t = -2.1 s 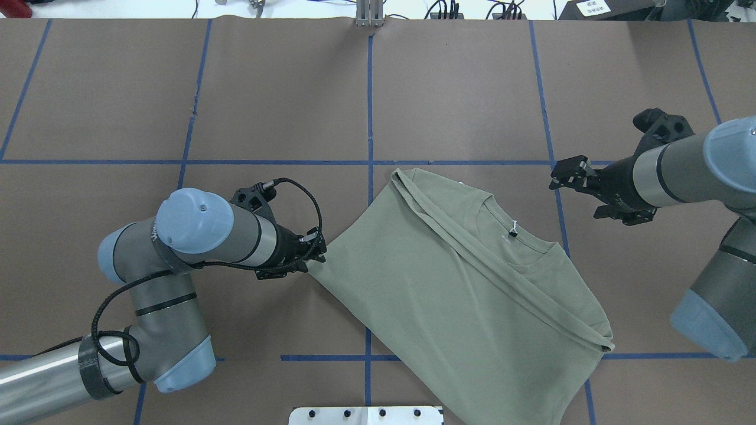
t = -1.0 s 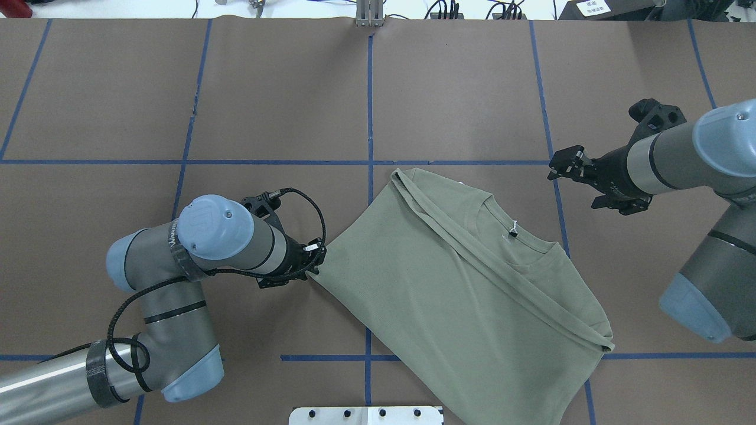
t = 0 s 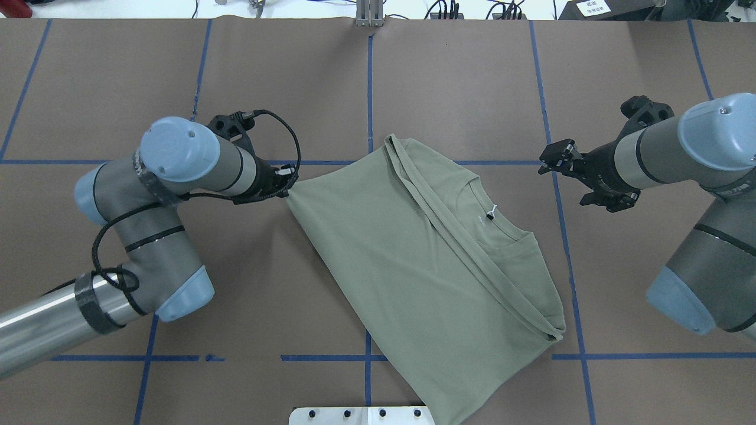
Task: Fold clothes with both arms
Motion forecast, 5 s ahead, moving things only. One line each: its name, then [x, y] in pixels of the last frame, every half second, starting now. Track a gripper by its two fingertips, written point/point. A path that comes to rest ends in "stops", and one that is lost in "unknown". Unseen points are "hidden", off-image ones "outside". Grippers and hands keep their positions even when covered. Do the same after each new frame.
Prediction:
olive green t-shirt: [430, 272] [405, 223] [393, 201] stops
robot's left gripper: [286, 192]/[287, 192] [305, 107]/[306, 106] [310, 79]/[310, 79] [310, 78]/[311, 78] [316, 74]/[324, 71] [303, 91]/[317, 85] [292, 100]/[306, 94] stops
robot's right gripper: [541, 171]/[579, 199] [511, 163]/[549, 192] [500, 164]/[539, 192] [493, 177]/[532, 203] [468, 222]/[510, 244] [432, 262]/[479, 270] [420, 280]/[466, 272] [431, 287]/[474, 274] [446, 285]/[488, 268] [509, 284]/[551, 264] [488, 267]/[532, 250]

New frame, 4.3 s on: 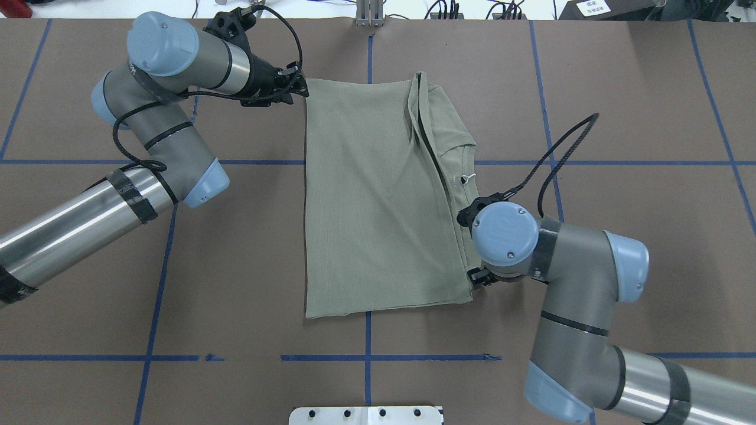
robot's left gripper: [293, 99]/[308, 93] [295, 98]/[310, 91] [290, 103]/[305, 96] [274, 113]/[290, 105] [269, 117]/[285, 110] [269, 117]/[285, 110] [270, 116]/[286, 109] [270, 114]/[286, 107] [265, 113]/[281, 106] [260, 117]/[275, 110] [260, 164]/[276, 155]
robot's right gripper: [488, 280]/[529, 261] [503, 281]/[546, 263] [471, 233]/[515, 219] [452, 199]/[495, 190] [427, 211]/[468, 223] [428, 259]/[465, 285] [447, 277]/[481, 307] [451, 278]/[478, 303] [460, 282]/[473, 294] [465, 287]/[467, 289] [459, 305]/[461, 307]

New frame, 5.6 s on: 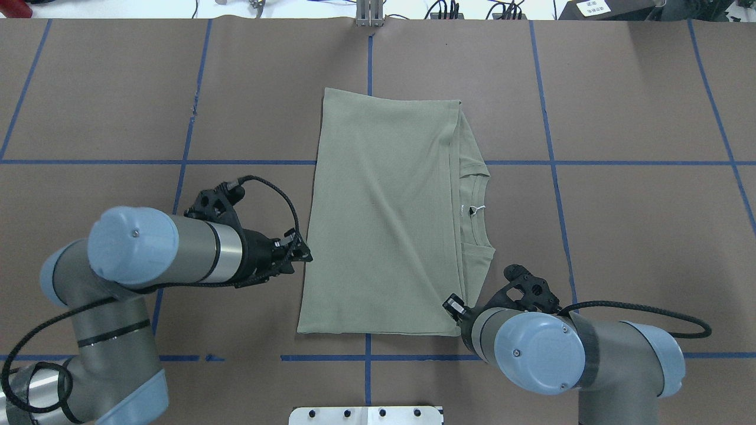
olive green t-shirt: [396, 217] [396, 217] [396, 217] [396, 217] [396, 217] [396, 217] [393, 226] [391, 249] [394, 263] [391, 236] [393, 221]
robot's left gripper: [292, 263]/[308, 252] [289, 314]/[307, 303] [290, 331]/[309, 320] [294, 336]/[312, 326] [298, 335]/[310, 328] [307, 325]/[308, 325] [288, 323]/[289, 323] [289, 362]/[290, 361] [306, 376]/[306, 375] [308, 291]/[309, 290] [301, 211]/[301, 210]
robot's right gripper: [462, 321]/[464, 322] [462, 322]/[464, 323] [462, 320]/[464, 321] [464, 318]/[466, 320] [465, 318]/[467, 320] [465, 317]/[467, 319] [459, 320]/[461, 322] [455, 347]/[457, 349] [467, 354]/[470, 355] [462, 277]/[464, 279] [462, 207]/[464, 209]

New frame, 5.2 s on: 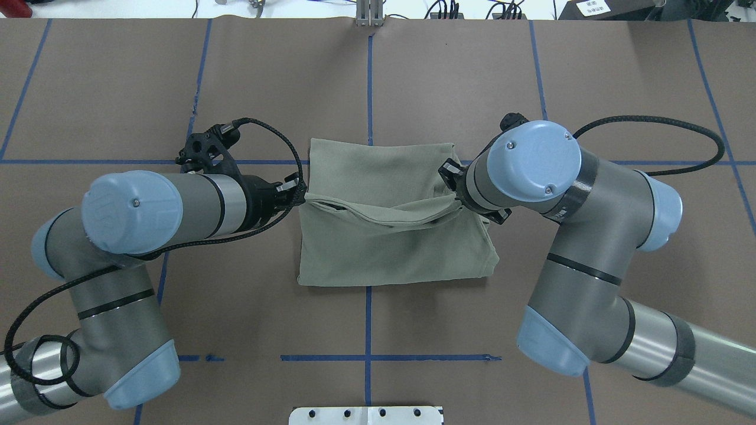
olive green t-shirt: [393, 216] [391, 210] [391, 206] stops
robot's left gripper: [300, 197]/[301, 196] [299, 162]/[300, 162] [299, 155]/[300, 154] [298, 122]/[304, 118] [282, 109]/[294, 103] [188, 94]/[201, 94] [54, 78]/[74, 82] outside outside outside outside
robot's right gripper: [460, 196]/[462, 198] [459, 174]/[460, 175] [451, 162]/[454, 164] [449, 134]/[467, 144] [481, 99]/[520, 115] [593, 85]/[636, 91] [710, 73]/[755, 74] outside outside outside outside

